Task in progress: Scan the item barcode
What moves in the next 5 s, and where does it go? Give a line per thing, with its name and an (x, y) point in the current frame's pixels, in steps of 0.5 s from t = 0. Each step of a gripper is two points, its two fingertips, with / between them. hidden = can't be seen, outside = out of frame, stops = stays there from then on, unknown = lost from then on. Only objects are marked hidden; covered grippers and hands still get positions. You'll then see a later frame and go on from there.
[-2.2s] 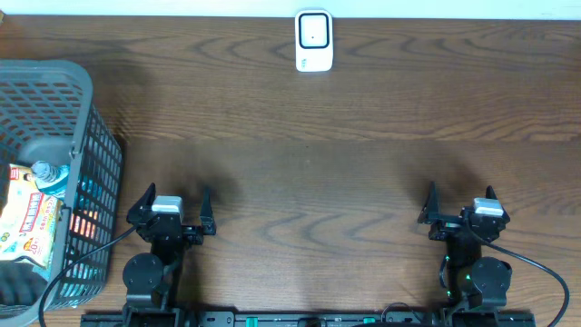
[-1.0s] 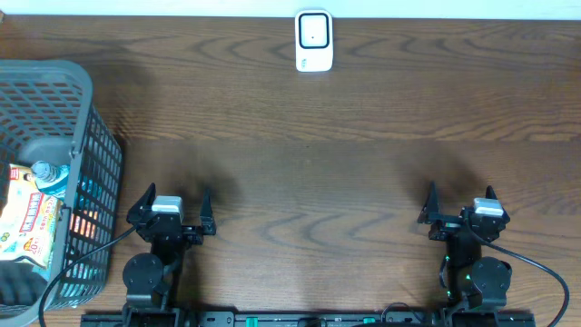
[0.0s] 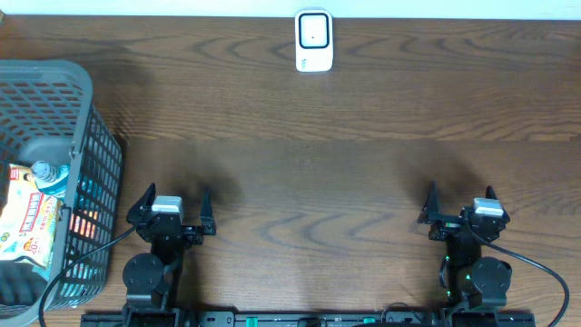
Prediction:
robot's left gripper: (156, 185)/(206, 188) (156, 185)/(206, 188) (156, 179)/(208, 185) (160, 173)/(212, 182) (146, 155)/(205, 168) (134, 123)/(198, 137) (128, 112)/(195, 128) (11, 86)/(89, 62) outside outside outside

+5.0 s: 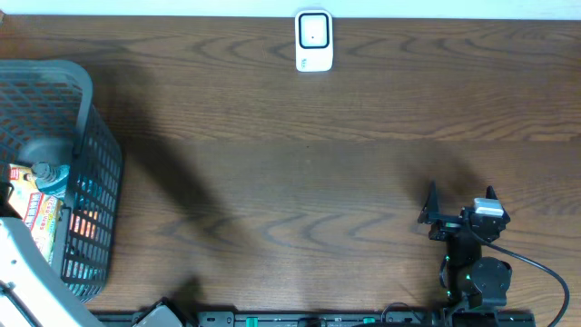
blue mouthwash bottle: (58, 183) (58, 183) (58, 183) (58, 183) (58, 183) (58, 183) (16, 134) (97, 130) (210, 141) (312, 155) (334, 172)
robot's left gripper: outside outside (34, 201)/(42, 152) (47, 208)/(56, 161) (57, 202)/(62, 171) (57, 202)/(62, 170) outside (62, 112)/(77, 83) (208, 115)/(234, 112) (296, 141)/(320, 143) (322, 157)/(344, 161)

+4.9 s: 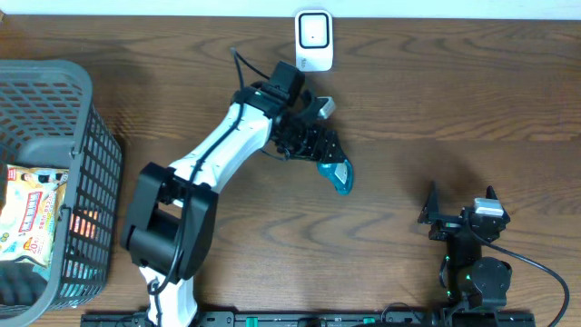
blue mouthwash bottle: (334, 171) (332, 175) (331, 184) (332, 191) (334, 189) (344, 195) stops
robot's left gripper: (321, 156)/(343, 159) (320, 158)/(343, 162) (316, 167)/(337, 173) (315, 178)/(337, 183) (309, 178)/(336, 182) (295, 172)/(328, 179) (254, 119)/(296, 132) outside/(29, 67) outside (45, 214)/(53, 181) (70, 219)/(81, 193)

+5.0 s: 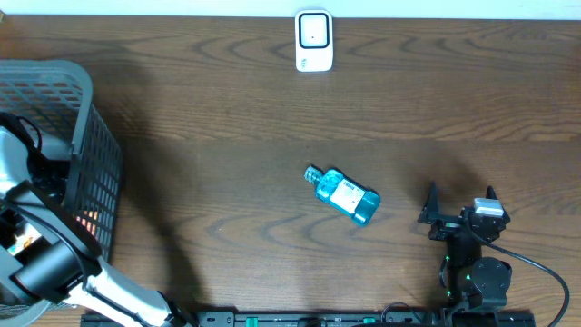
small orange packet: (83, 223) (83, 223) (81, 214) (26, 140) (116, 92) (197, 124) (239, 161) (242, 176) (247, 183) stops
robot's left gripper: (70, 219)/(81, 193) (81, 221)/(84, 216) (81, 215)/(82, 213) (2, 131)/(2, 128) (109, 79)/(111, 77) (228, 126)/(230, 125) (239, 159)/(241, 159) (246, 173)/(248, 173) (242, 183)/(257, 179) (229, 161)/(272, 151) (148, 95)/(202, 75)

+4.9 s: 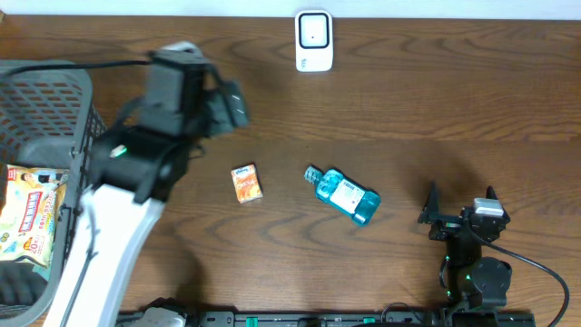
pale yellow pack with red label: (29, 215) (29, 215) (29, 215) (29, 215) (29, 215) (29, 215) (29, 215) (32, 217) (35, 216) (90, 171) (145, 125)
robot's left gripper: (183, 107)/(235, 94) outside/(34, 84) (5, 220)/outside (33, 220)/(15, 180) (43, 222)/(27, 186) (50, 226)/(38, 192) (50, 224)/(35, 190) (58, 225)/(45, 205) (54, 213)/(54, 211) (2, 171)/(1, 168) (48, 103)/(49, 100)

